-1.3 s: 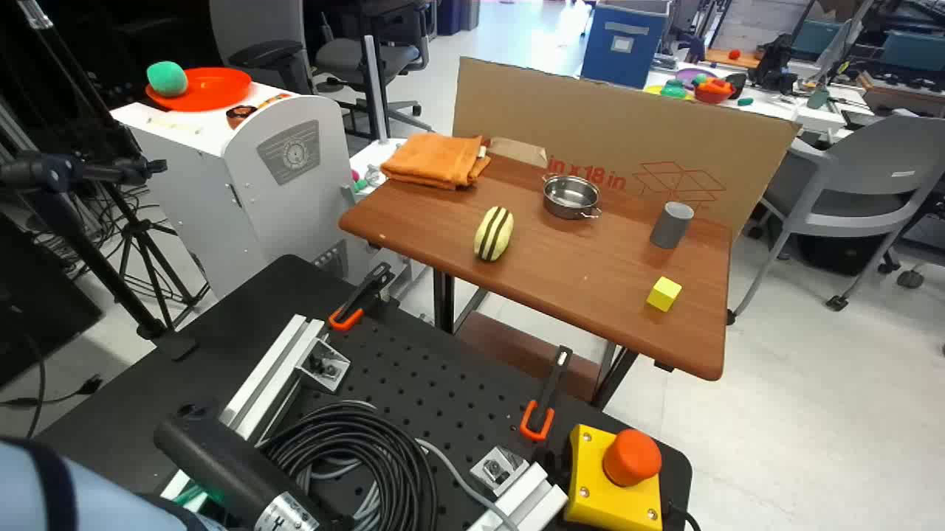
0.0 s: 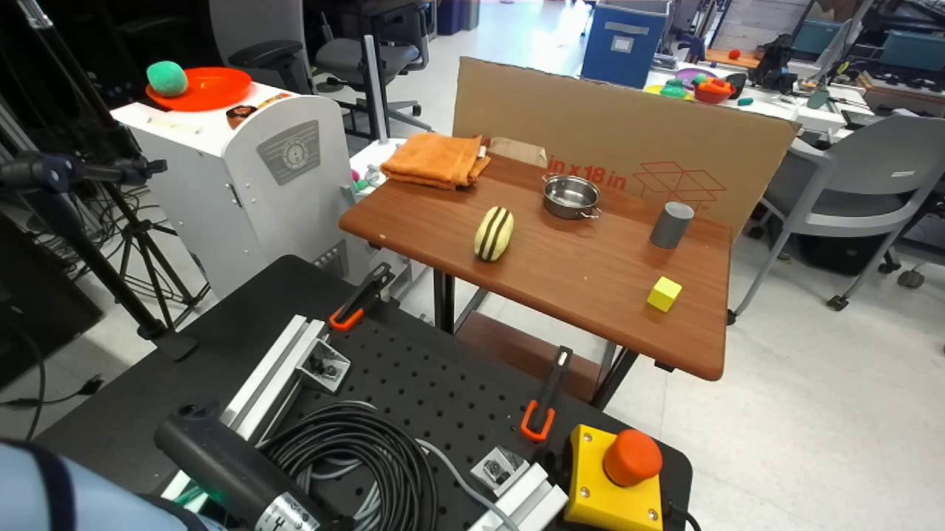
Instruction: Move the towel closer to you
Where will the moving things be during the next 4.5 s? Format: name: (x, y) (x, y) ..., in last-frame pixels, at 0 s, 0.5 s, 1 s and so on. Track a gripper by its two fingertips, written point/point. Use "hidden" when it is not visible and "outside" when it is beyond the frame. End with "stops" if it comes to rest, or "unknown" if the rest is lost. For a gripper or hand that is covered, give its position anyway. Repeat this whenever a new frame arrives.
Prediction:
orange folded towel: (436, 161) (436, 161) (436, 161) (436, 161) (435, 162) (415, 172) (394, 188) (400, 201) (407, 214) (411, 221)
gripper: outside (418, 70)/(366, 55) (440, 96)/(405, 83) (449, 115)/(419, 103) (457, 164)/(430, 153) (446, 189)/(418, 177) (396, 216)/(360, 205) (427, 230)/(388, 221) (423, 210)/(382, 199) unknown

